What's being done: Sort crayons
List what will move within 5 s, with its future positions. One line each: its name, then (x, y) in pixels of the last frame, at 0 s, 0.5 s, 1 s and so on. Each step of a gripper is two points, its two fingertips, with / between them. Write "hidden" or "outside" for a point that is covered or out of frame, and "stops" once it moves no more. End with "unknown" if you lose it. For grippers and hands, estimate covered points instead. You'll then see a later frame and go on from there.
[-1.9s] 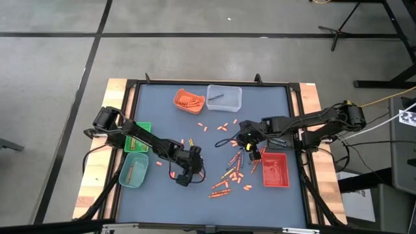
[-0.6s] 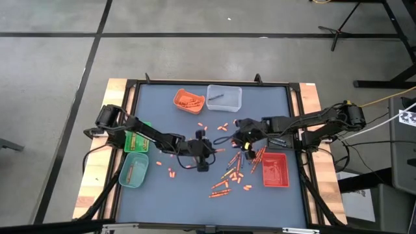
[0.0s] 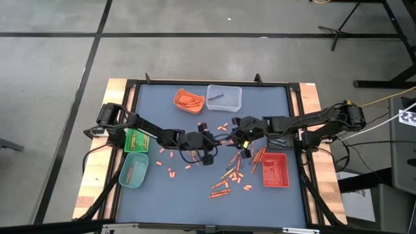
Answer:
robot's left gripper: (221, 143)/(221, 143) (222, 142)/(222, 142) (223, 142)/(223, 142) (223, 142)/(223, 143) (223, 141)/(223, 144) (223, 144)/(223, 148) (223, 145)/(223, 148) (222, 145)/(223, 148) (222, 145)/(223, 149) (215, 144)/(215, 148) (202, 154)/(201, 158)
robot's right gripper: (227, 146)/(226, 141) (225, 145)/(224, 140) (225, 145)/(224, 140) (225, 143)/(224, 142) (225, 143)/(225, 142) (241, 144)/(241, 144) (268, 154)/(268, 153) (274, 163)/(273, 162) (275, 171)/(274, 170) (275, 171)/(274, 169) (270, 168)/(269, 162)

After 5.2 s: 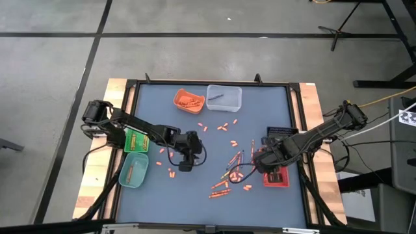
red crayon: (195, 159) (195, 159) (195, 159) (196, 159) (197, 159) (209, 157) (223, 147) (229, 138) stops
robot's left gripper: (200, 155)/(199, 158) (199, 157)/(197, 161) (197, 158)/(195, 161) (196, 161)/(195, 164) (197, 162)/(197, 163) (210, 158)/(210, 158) (226, 145)/(226, 146) (230, 138)/(230, 138) stops
robot's right gripper: (264, 166)/(264, 160) (261, 166)/(260, 160) (261, 166)/(260, 160) (261, 166)/(260, 159) (268, 157)/(266, 151) (263, 153)/(263, 146) (249, 150)/(249, 143) (237, 141)/(238, 134) (227, 141)/(227, 134) (225, 141)/(225, 137) (225, 140)/(225, 139)

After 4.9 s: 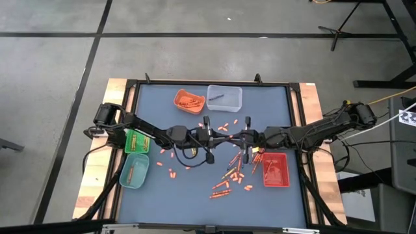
red crayon: (229, 138) (234, 141) (253, 149) (265, 159) (266, 164) stops
robot's left gripper: (230, 136)/(230, 137) (229, 138)/(230, 142) (226, 141)/(227, 146) (226, 142)/(227, 146) (224, 131)/(225, 136) (210, 137)/(212, 140) (196, 147)/(199, 149) (190, 144)/(194, 145) (189, 145)/(193, 146) stops
robot's right gripper: (225, 139)/(225, 138) (228, 142)/(229, 141) (253, 166)/(253, 165) (271, 173)/(272, 172) (271, 171)/(271, 170) (271, 171)/(271, 167) stops

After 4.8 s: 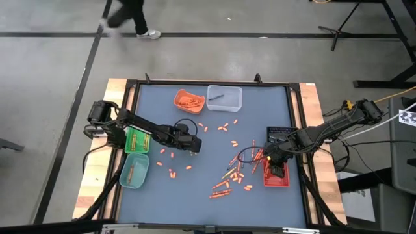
yellow crayon: (190, 148) (190, 148) (185, 145) (177, 142) (147, 140) stops
robot's left gripper: (187, 144)/(190, 145) (188, 144)/(189, 145) (189, 144)/(189, 144) (185, 138)/(185, 138) (155, 134)/(155, 134) (144, 132)/(145, 132) (138, 133)/(138, 134) stops
robot's right gripper: (269, 168)/(269, 164) (268, 168)/(268, 164) (255, 158)/(255, 153) (248, 151)/(248, 145) (241, 150)/(240, 144) (236, 146)/(236, 141) (232, 151)/(232, 146) (232, 152)/(231, 147) (234, 156)/(232, 151) stops

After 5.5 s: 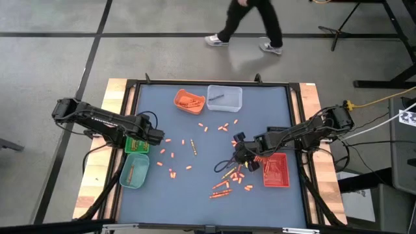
red crayon: (234, 158) (234, 158) (234, 157) hidden hidden hidden (269, 172) (271, 171) (273, 170) stops
robot's left gripper: (138, 133)/(141, 134) (139, 132)/(142, 133) (144, 128)/(147, 129) (158, 129)/(161, 130) (183, 131)/(185, 132) (198, 151)/(200, 154) (214, 172)/(215, 174) (228, 178)/(228, 182) (227, 178)/(228, 182) (226, 184)/(226, 188) (221, 182)/(222, 185)
robot's right gripper: (238, 156)/(236, 152) (237, 156)/(235, 152) (236, 154)/(236, 154) (234, 151)/(234, 151) (243, 150)/(243, 149) (258, 167)/(258, 167) (274, 169)/(273, 168) (279, 168)/(279, 167) (282, 164)/(282, 163) (283, 167)/(283, 166) (281, 168)/(280, 162)

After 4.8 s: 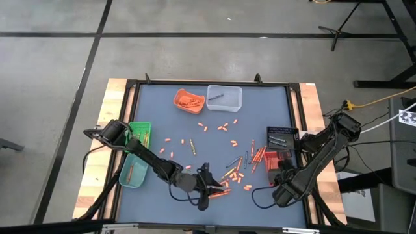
red-orange crayon: (220, 184) (220, 184) (220, 184) (220, 185) (220, 185) (219, 183) (210, 176) (196, 168) hidden hidden hidden
orange crayon: (221, 192) (221, 192) (221, 192) (221, 193) (221, 195) (221, 201) (221, 206) stops
orange crayon: (218, 195) (218, 195) (218, 195) (218, 195) (218, 199) (217, 206) (217, 210) stops
robot's left gripper: (223, 187)/(223, 190) (220, 183)/(220, 186) (218, 184)/(218, 187) (215, 185)/(215, 188) (215, 185)/(215, 185) (215, 185)/(215, 185) (210, 177)/(210, 178) (173, 169)/(173, 169) (130, 165)/(130, 165) (129, 164)/(131, 165) (150, 160)/(153, 161)
robot's right gripper: (282, 168)/(281, 163) (281, 169)/(280, 162) (279, 170)/(278, 164) (278, 172)/(277, 166) (279, 174)/(278, 168) (271, 172)/(270, 166) (267, 173)/(266, 166) stops

